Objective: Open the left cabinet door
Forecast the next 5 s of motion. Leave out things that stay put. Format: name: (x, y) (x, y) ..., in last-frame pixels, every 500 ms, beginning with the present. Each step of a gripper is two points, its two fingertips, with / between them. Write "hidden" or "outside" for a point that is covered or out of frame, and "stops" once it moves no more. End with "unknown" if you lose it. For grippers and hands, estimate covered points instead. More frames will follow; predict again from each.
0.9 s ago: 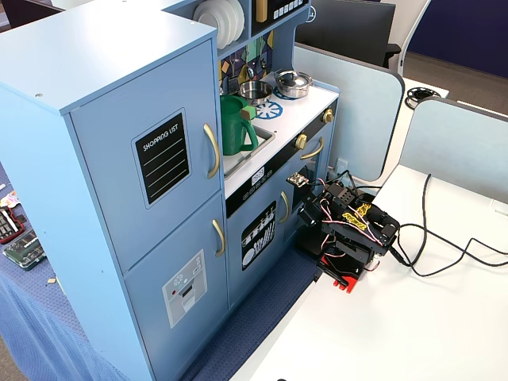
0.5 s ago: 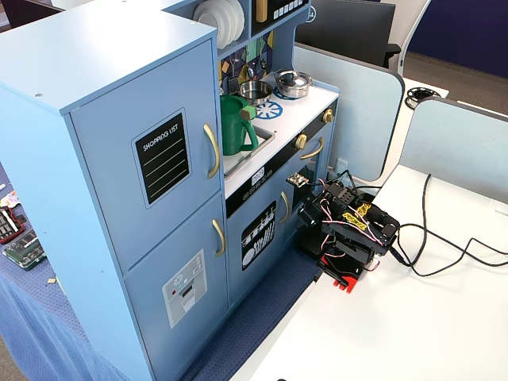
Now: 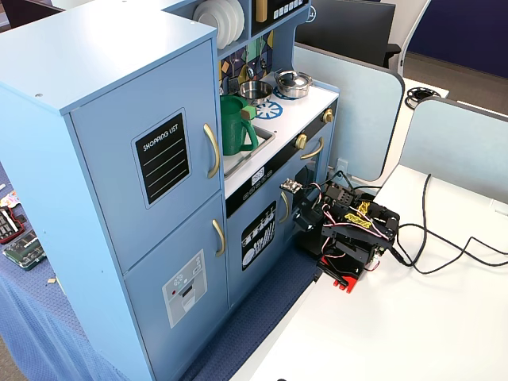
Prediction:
blue cabinet door with shopping list: (160, 156) (160, 156) (160, 156) (160, 156) (163, 157) (174, 165) (177, 167) (177, 167) (183, 173) (187, 182) (187, 183)
gripper: (299, 228)/(298, 228) (258, 202)/(258, 202) (236, 163)/(236, 166) (222, 154)/(222, 161) (215, 157)/(215, 164) (231, 175)/(234, 184) (258, 157)/(259, 163) (252, 150)/(250, 155) (236, 173)/(236, 183) (240, 188)/(246, 204) (243, 166)/(241, 170)

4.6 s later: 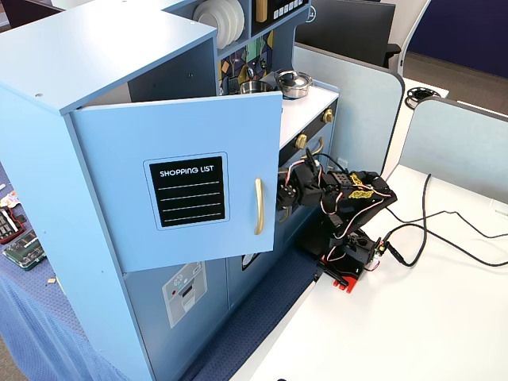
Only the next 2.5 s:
gripper: (239, 185)/(244, 200) (249, 168)/(248, 170) (290, 210)/(289, 210) (304, 225)/(304, 225) stops

